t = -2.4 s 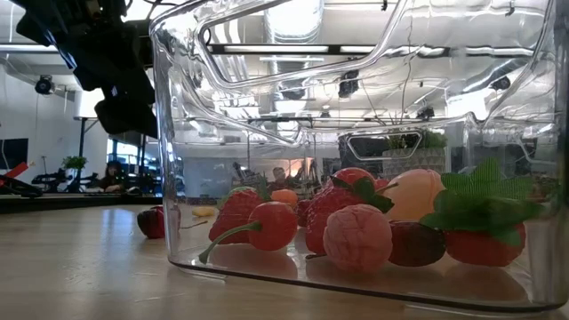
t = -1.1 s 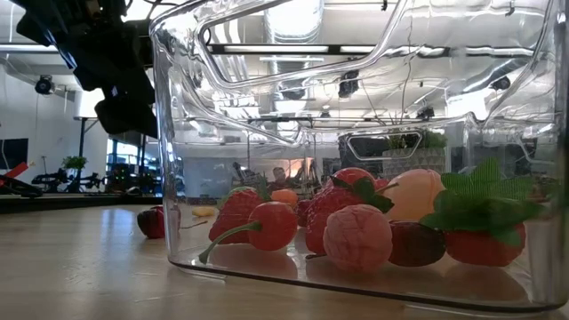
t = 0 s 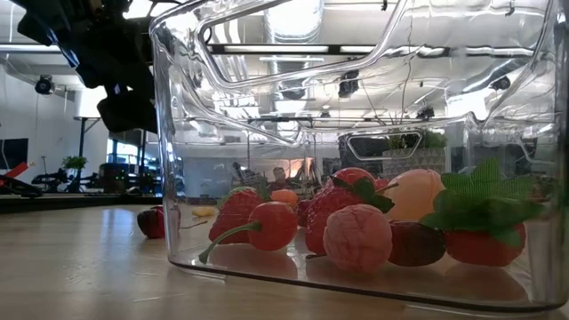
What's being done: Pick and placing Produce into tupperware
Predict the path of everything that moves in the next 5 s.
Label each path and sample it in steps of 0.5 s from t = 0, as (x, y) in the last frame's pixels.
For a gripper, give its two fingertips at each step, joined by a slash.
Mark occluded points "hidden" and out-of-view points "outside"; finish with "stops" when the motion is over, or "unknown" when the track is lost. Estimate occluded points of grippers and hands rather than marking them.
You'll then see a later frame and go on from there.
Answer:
large red strawberry: (340, 219) (340, 219) (340, 219) (340, 219) (340, 219) (340, 219) (334, 219) (278, 223) stops
yellow lemon: hidden hidden hidden hidden (542, 50) (461, 28) (397, 115) (363, 195) (350, 195) stops
pink wrinkled lychee: (357, 238) (357, 238) (357, 238) (357, 238) (357, 238) (357, 238) (356, 239) (349, 242) stops
robot's left gripper: (165, 130)/(159, 98) (165, 130)/(159, 98) (165, 130)/(159, 98) (165, 130)/(159, 98) (165, 130)/(159, 98) (165, 130)/(159, 98) (166, 129)/(160, 97) (170, 124)/(164, 90) (213, 72)/(207, 27) (210, 93)/(214, 48) (153, 131)/(117, 106)
robot's right gripper: outside outside outside outside outside outside/(458, 30) (371, 33)/(391, 73) (347, 24)/(378, 73) outside/(371, 30) outside/(430, 32) (434, 13)/(462, 39)

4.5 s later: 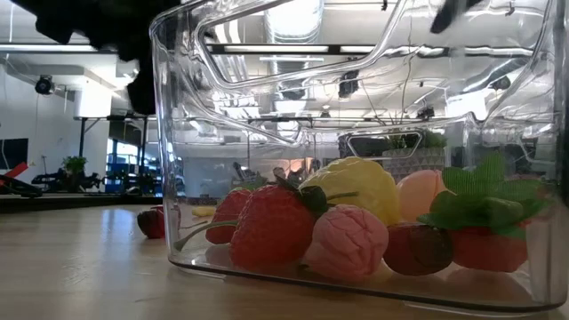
red cherry: (165, 219) (165, 219) (165, 219) (165, 219) (165, 219) (165, 219) (168, 218) (170, 218) (171, 205) (231, 94) (310, 10)
robot's left gripper: (210, 93)/(214, 48) (153, 131)/(117, 106) (184, 141)/(130, 137) (175, 199)/(117, 209) (173, 208)/(131, 217) (179, 213)/(142, 223) (175, 214)/(147, 222) (173, 214)/(153, 220) (172, 210)/(152, 215) (223, 110)/(212, 112) outside
robot's right gripper: outside/(430, 32) (434, 13)/(462, 39) (444, 13)/(472, 40) (451, 9)/(482, 37) (452, 16)/(483, 42) (451, 16)/(482, 42) (452, 19)/(482, 44) (451, 19)/(482, 44) (452, 20)/(482, 45) (449, 0)/(483, 29) outside/(544, 6)

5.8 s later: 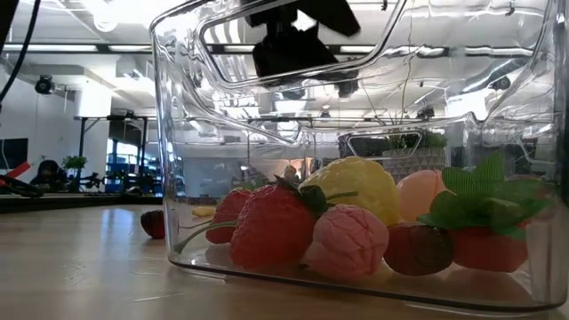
robot's left gripper: (341, 74)/(351, 32) (179, 116)/(134, 100) (166, 173)/(130, 165) (166, 147)/(135, 135) (169, 146)/(140, 136) (170, 148)/(143, 138) (169, 149)/(143, 141) (170, 149)/(145, 142) (167, 150)/(143, 143) (167, 150)/(143, 143) (165, 154)/(141, 148)
robot's right gripper: outside outside outside outside/(565, 94) (536, 125)/(495, 129) (515, 171)/(470, 164) (487, 178)/(447, 162) (489, 171)/(453, 166) (468, 167)/(447, 161) (494, 176)/(455, 170) (477, 191)/(440, 182)

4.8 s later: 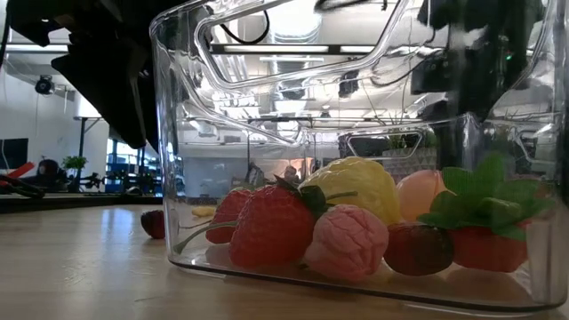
clear plastic container: (359, 154) (359, 154) (372, 142) stops
large red strawberry: (276, 226) (276, 226) (328, 204) (343, 211) (348, 214) (347, 214) (347, 214) (347, 214) (347, 214) (347, 214) (289, 217)
yellow lemon: (350, 195) (350, 195) (364, 159) (361, 182) (360, 191) (360, 191) (360, 191) (360, 191) (360, 191) (360, 191) (372, 200)
dark green toy watermelon: hidden hidden hidden hidden hidden hidden hidden (427, 64) (409, 78) (382, 96) hidden
pink wrinkled lychee: (347, 243) (347, 243) (371, 193) (383, 221) (388, 233) (388, 233) (388, 233) (388, 233) (388, 233) (388, 233) (429, 237)
red fruit with broad green leaves: (486, 220) (486, 220) (461, 207) (465, 213) stops
robot's left gripper: (165, 154)/(141, 148) (164, 156)/(139, 150) (161, 159)/(136, 154) (161, 160)/(136, 155) (161, 160)/(136, 155) (161, 159)/(136, 154) (161, 159)/(136, 154) (161, 159)/(136, 154) (156, 164)/(131, 161) (157, 164)/(132, 160) (184, 167)/(161, 160)
robot's right gripper: (478, 185)/(442, 178) (474, 208)/(436, 194) (475, 215)/(445, 200) (470, 210)/(444, 197) (468, 207)/(445, 195) (475, 198)/(455, 191) (464, 113)/(460, 128) (433, 46)/(427, 88) (415, 22)/(398, 76) (402, 66)/(384, 108) (401, 46)/(394, 84)

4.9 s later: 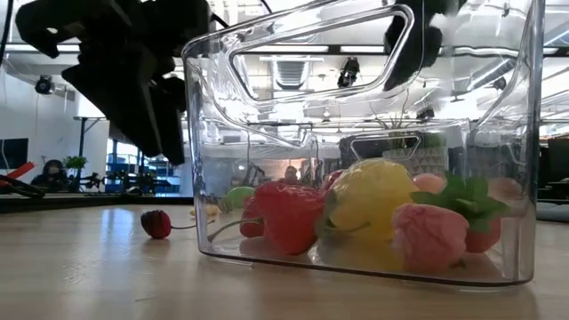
clear plastic container: (368, 143) (368, 143) (368, 143) (368, 143) (368, 143) (368, 143) (368, 143) (368, 143) (363, 145) (352, 150) (323, 156)
large red strawberry: (292, 217) (281, 218) (274, 219) (274, 219) (274, 219) (274, 219) (274, 219) (274, 219) (269, 219) (256, 221) (178, 230)
yellow lemon: (373, 200) (371, 201) (371, 201) (371, 201) (371, 201) (371, 201) (371, 201) (371, 201) (369, 201) (366, 201) (306, 201)
dark red cherry: (156, 224) (157, 224) (158, 224) (160, 207) (189, 111) (232, 4) hidden hidden hidden hidden hidden
dark green toy watermelon: hidden hidden (380, 188) (380, 188) (380, 188) (380, 188) (380, 188) (380, 188) (380, 188) (377, 187) (356, 184)
pink wrinkled lychee: (429, 237) (429, 237) (429, 237) (429, 237) (429, 237) (429, 237) (429, 237) (429, 237) (427, 239) (420, 242) (332, 258)
red fruit with broad green leaves: (466, 215) (466, 215) (466, 215) (466, 215) (466, 215) (466, 215) (466, 215) (466, 215) (466, 216) (465, 217) (444, 227)
robot's left gripper: (178, 163)/(156, 156) (175, 208)/(150, 205) (169, 234)/(141, 242) (164, 236)/(154, 239) (178, 132)/(174, 131) outside (314, 56)/outside (241, 56)/(249, 30) (179, 104)/(179, 103) (165, 117)/(165, 117) (166, 118)/(166, 118)
robot's right gripper: (395, 46)/(386, 89) (434, 29)/(420, 69) (449, 41)/(431, 76) (445, 43)/(428, 77) (443, 11)/(431, 56) outside/(438, 32) outside/(471, 32) (444, 62)/(458, 69) (419, 91)/(420, 92) (397, 145)/(397, 145) (379, 129)/(379, 129)

